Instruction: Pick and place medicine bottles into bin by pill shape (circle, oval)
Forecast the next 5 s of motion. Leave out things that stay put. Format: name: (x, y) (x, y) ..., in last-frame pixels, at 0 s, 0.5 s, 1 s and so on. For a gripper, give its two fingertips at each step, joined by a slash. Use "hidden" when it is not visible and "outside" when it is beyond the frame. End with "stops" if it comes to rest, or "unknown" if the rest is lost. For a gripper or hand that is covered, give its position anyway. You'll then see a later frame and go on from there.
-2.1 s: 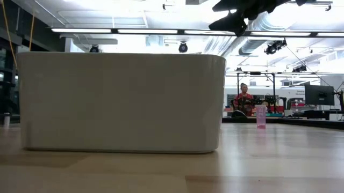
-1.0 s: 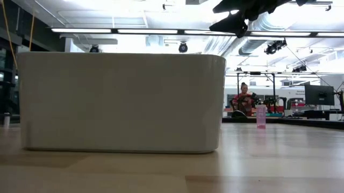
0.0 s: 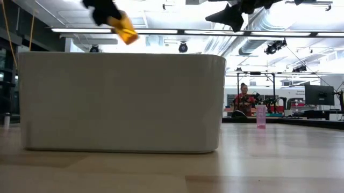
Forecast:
robot's left gripper: (122, 21)/(120, 12) (171, 61)/(170, 57) (183, 94)/(182, 94) (181, 101)/(181, 100) (180, 77)/(181, 74) outside outside outside outside stops
robot's right gripper: (207, 1)/(205, 19) outside/(201, 4) outside/(201, 5) outside/(201, 5) outside/(201, 5) outside outside (243, 61)/(256, 65) (250, 98)/(268, 102) (254, 113)/(265, 114) (257, 112)/(262, 113)

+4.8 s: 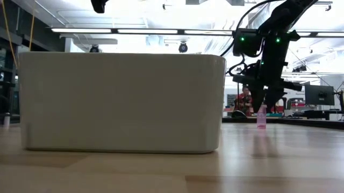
pink medicine bottle: (261, 116) (245, 90) (203, 31) (183, 46) hidden hidden hidden hidden hidden hidden hidden
white plastic bin: (122, 102) (122, 102) (122, 102) (122, 102) (132, 103) stops
robot's right gripper: (256, 113)/(263, 113) (238, 89)/(242, 90) (201, 22)/(201, 31) (181, 46)/(177, 53) (183, 102)/(181, 104) (185, 92)/(180, 98) (217, 41)/(210, 50) (222, 13)/(223, 31) (222, 2)/(218, 16) (218, 10)/(218, 21) (217, 19)/(218, 28)

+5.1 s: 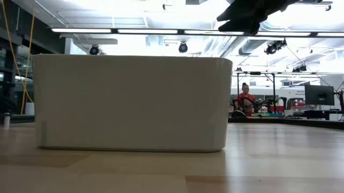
robot's left gripper: outside outside outside outside outside outside outside (136, 50)/(123, 45) (152, 90)/(139, 89) (158, 87)/(137, 85) (153, 31)/(139, 15)
robot's right gripper: (216, 20)/(218, 30) (216, 23)/(218, 32) (216, 24)/(218, 33) (216, 25)/(218, 33) (217, 26)/(219, 35) (217, 27)/(219, 35) (217, 27)/(219, 35) (217, 28)/(220, 36) stops

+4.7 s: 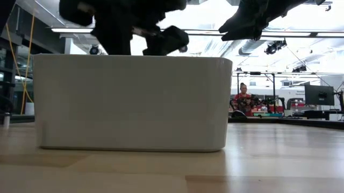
robot's left gripper: (157, 74)/(131, 70) outside outside outside outside outside stops
robot's right gripper: (218, 32)/(221, 39) (217, 29)/(220, 37) (212, 11)/(214, 23) outside/(222, 16) outside/(323, 22) outside outside outside outside outside (295, 9)/(284, 22)

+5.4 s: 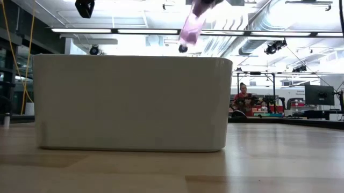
robot's left gripper: outside outside outside outside outside (105, 30)/(105, 23) (98, 88)/(89, 88) (92, 110)/(77, 112) (89, 112)/(77, 112) (80, 117)/(69, 118) (86, 117)/(75, 118)
robot's right gripper: (206, 5)/(199, 14) (205, 79)/(198, 83) (204, 79)/(197, 85) (204, 62)/(193, 73) (226, 32)/(226, 46) (210, 16)/(213, 31) (210, 17)/(213, 32) (209, 20)/(213, 33) stops

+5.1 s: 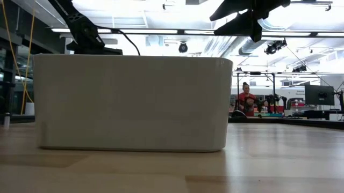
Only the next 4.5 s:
robot's left gripper: (87, 116)/(76, 118) (91, 117)/(80, 118) (89, 117)/(82, 118) (105, 102)/(101, 101) (139, 61)/(136, 58) (146, 45)/(141, 42) (152, 42)/(147, 39) stops
robot's right gripper: (209, 20)/(213, 33) (209, 20)/(214, 33) (209, 20)/(214, 34) (205, 15)/(210, 29) (179, 29)/(184, 39) (155, 30)/(163, 40) (155, 30)/(163, 42) (157, 33)/(162, 41) stops

